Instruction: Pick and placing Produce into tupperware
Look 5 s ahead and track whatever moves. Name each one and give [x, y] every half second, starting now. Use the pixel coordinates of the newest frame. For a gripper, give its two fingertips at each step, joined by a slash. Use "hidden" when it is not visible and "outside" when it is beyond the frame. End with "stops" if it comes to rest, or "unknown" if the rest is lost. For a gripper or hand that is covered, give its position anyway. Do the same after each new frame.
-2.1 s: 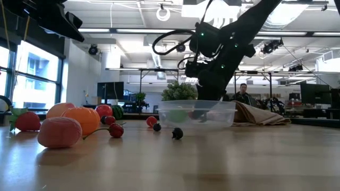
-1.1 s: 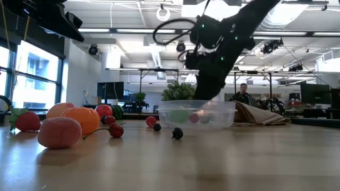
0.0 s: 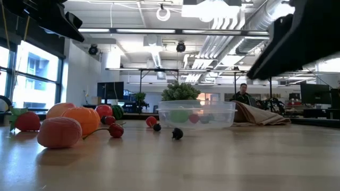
dark toy berry: [177, 134] [177, 134] [177, 134] hidden hidden hidden hidden hidden hidden hidden [191, 134]
robot's right gripper: [258, 75]/[250, 75] [195, 137]/[201, 128] [199, 135]/[202, 134] [176, 135]/[180, 132] [174, 137]/[177, 135] [176, 140]/[177, 138] [180, 141]/[181, 140] [181, 145]/[183, 143] [190, 151]/[193, 146] [196, 153]/[200, 149] [206, 155]/[208, 151]

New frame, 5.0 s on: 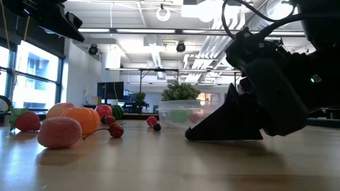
dark toy berry: [191, 134] [191, 134] [190, 134] [190, 134] [189, 134] [186, 134] [181, 134] [178, 134] [176, 134] [176, 134] hidden
robot's right gripper: [206, 155]/[208, 151] [206, 155]/[207, 151] [201, 152]/[203, 148] [200, 149]/[200, 147] [197, 145]/[198, 143] [193, 134]/[193, 133] [186, 128]/[187, 128] [185, 135]/[186, 134] [185, 138]/[187, 137] [178, 139]/[182, 137] [171, 141]/[175, 136]

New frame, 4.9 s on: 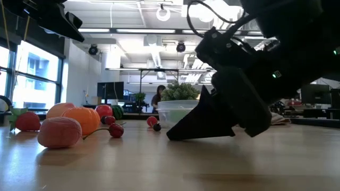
robot's right gripper: [172, 140]/[176, 136] [176, 146]/[179, 142] [181, 150]/[183, 147] [184, 152]/[186, 149] [184, 150]/[185, 149] [177, 111]/[178, 111] [188, 39]/[189, 40] [196, 92]/[196, 92] [197, 114]/[198, 114] stops

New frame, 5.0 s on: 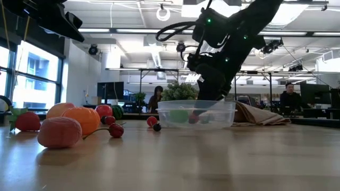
clear plastic container: [197, 114] [197, 114] [197, 114] [194, 114] [188, 114] [185, 114] [183, 114] stops
green toy fruit: [179, 116] [179, 116] [179, 116] [177, 116] hidden [168, 116] stops
small red fruit: [194, 118] [194, 118] [194, 118] [193, 118] hidden hidden hidden hidden hidden [182, 117] [182, 117]
dark toy berry: [205, 118] [205, 118] [204, 118] [203, 118] hidden hidden hidden hidden hidden [191, 118] [191, 118]
dark toy berry: [192, 119] [190, 119] [193, 119] [191, 119] hidden hidden hidden hidden hidden [180, 119] [180, 119]
robot's right gripper: [195, 113]/[197, 113] [170, 68]/[171, 70] [174, 70]/[177, 72] [160, 116]/[165, 116] [161, 126]/[165, 125] [157, 127]/[163, 127] [155, 126]/[162, 126] [157, 127]/[162, 126] [158, 127]/[161, 127] [146, 112]/[148, 113] [161, 49]/[163, 50]

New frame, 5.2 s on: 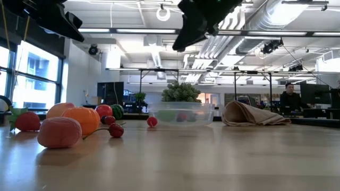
robot's right gripper: [174, 47]/[176, 48] [175, 102]/[176, 101] [172, 109]/[174, 109] [171, 109]/[174, 109] [170, 109]/[173, 110] [171, 84]/[174, 85] [205, 9]/[204, 16] [246, 61]/[242, 62] [144, 86]/[148, 86] [124, 128]/[128, 124] [133, 138]/[137, 136]

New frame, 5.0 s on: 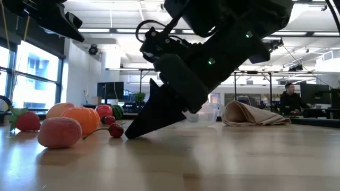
robot's right gripper: [133, 138]/[137, 136] [129, 137]/[133, 135] [122, 131]/[127, 129] [116, 124]/[122, 124] [112, 119]/[117, 120] [98, 132]/[105, 131] [107, 142]/[114, 140] [114, 148]/[121, 143] [120, 154]/[127, 148] [121, 147]/[126, 144] [123, 147]/[126, 145]

